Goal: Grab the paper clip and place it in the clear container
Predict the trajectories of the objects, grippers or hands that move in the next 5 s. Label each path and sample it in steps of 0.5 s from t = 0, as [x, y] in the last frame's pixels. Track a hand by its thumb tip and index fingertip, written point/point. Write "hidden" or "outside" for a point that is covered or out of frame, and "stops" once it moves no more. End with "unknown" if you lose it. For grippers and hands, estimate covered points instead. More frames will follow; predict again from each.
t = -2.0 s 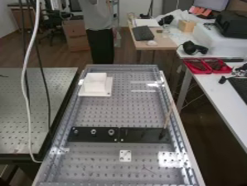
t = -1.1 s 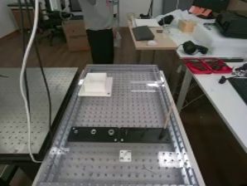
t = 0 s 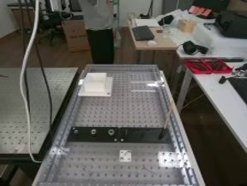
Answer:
white and grey robot hand: outside [125, 1]/[146, 2] [126, 19]/[145, 23] [116, 56]/[139, 62] [117, 81]/[141, 91] [125, 99]/[149, 113] [132, 117]/[157, 135] [136, 127]/[162, 146] [139, 132]/[165, 151] [140, 137]/[167, 155] [140, 140]/[166, 157]
human hand in black glove on the left: outside outside outside [112, 9]/[117, 10] [113, 12]/[119, 13] [116, 17]/[122, 18] [119, 21]/[125, 23] [120, 25]/[126, 27] [120, 28]/[125, 30] [119, 30]/[125, 32] [119, 31]/[124, 33]
bare human hand on the right: outside outside outside [115, 37]/[114, 41] [115, 37]/[114, 41] [114, 38]/[113, 42] [113, 39]/[112, 43] [112, 39]/[111, 43] stops

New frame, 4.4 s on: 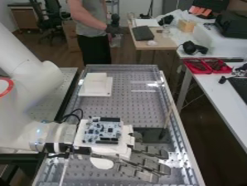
white and grey robot hand: [140, 136]/[167, 154] [140, 139]/[166, 156] [139, 142]/[165, 158] [139, 144]/[165, 160] [139, 144]/[165, 160] [138, 134]/[166, 150] [136, 103]/[165, 117] [135, 66]/[159, 69] [142, 58]/[160, 62] [147, 54]/[161, 58] [148, 64]/[161, 68]
human hand in black glove on the left: [119, 30]/[125, 32] [119, 31]/[124, 33] [119, 31]/[124, 34] [118, 32]/[124, 34] [119, 30]/[125, 33] [122, 20]/[129, 22] [120, 7]/[127, 7] [121, 4]/[127, 5] [123, 9]/[129, 10] [125, 13]/[131, 15] [125, 16]/[131, 18]

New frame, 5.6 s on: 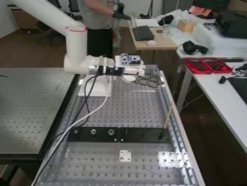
white and grey robot hand: [147, 73]/[160, 78] [146, 63]/[159, 67] [135, 45]/[154, 51] [126, 41]/[148, 51] [128, 39]/[150, 48] [129, 36]/[152, 46] [129, 36]/[153, 46] [124, 34]/[149, 45] [124, 34]/[149, 45] [123, 32]/[150, 43] [125, 32]/[151, 42]
human hand in black glove on the left: [125, 16]/[131, 18] [121, 0]/[127, 2] outside outside outside outside outside outside outside outside outside
bare human hand on the right: outside [134, 32]/[142, 33] [135, 35]/[142, 34] [135, 35]/[142, 34] [135, 35]/[143, 34] [145, 39]/[152, 39] [145, 41]/[154, 41] [145, 41]/[154, 41] [144, 40]/[152, 39] [136, 35]/[145, 35] [133, 33]/[142, 33]

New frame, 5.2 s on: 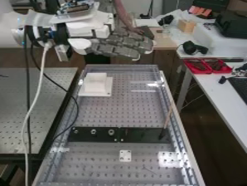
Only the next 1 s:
white and grey robot hand: [126, 32]/[152, 42] [125, 29]/[151, 39] [124, 26]/[149, 35]

